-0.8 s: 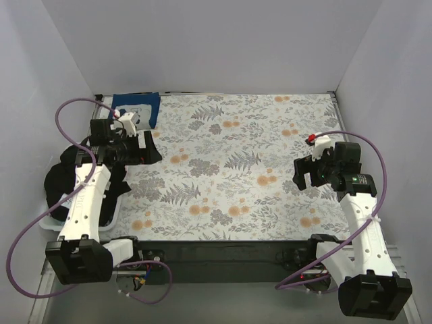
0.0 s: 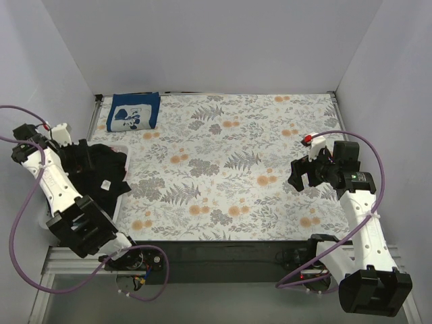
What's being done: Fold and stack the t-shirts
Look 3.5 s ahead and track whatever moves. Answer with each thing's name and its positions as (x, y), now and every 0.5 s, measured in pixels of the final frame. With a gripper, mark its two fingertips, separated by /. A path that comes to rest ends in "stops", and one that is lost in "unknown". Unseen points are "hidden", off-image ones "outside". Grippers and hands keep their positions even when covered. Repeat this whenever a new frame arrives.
black t-shirt: (89, 181) (89, 181) (88, 178) (86, 168) (113, 137) (192, 105) (235, 124) (208, 164)
robot's left gripper: (72, 174)/(96, 168) (87, 185)/(109, 180) (87, 168)/(93, 166) (71, 137)/(73, 137) (99, 64)/(100, 64) (221, 44)/(222, 45) (192, 53)/(193, 53) (140, 141)/(155, 136)

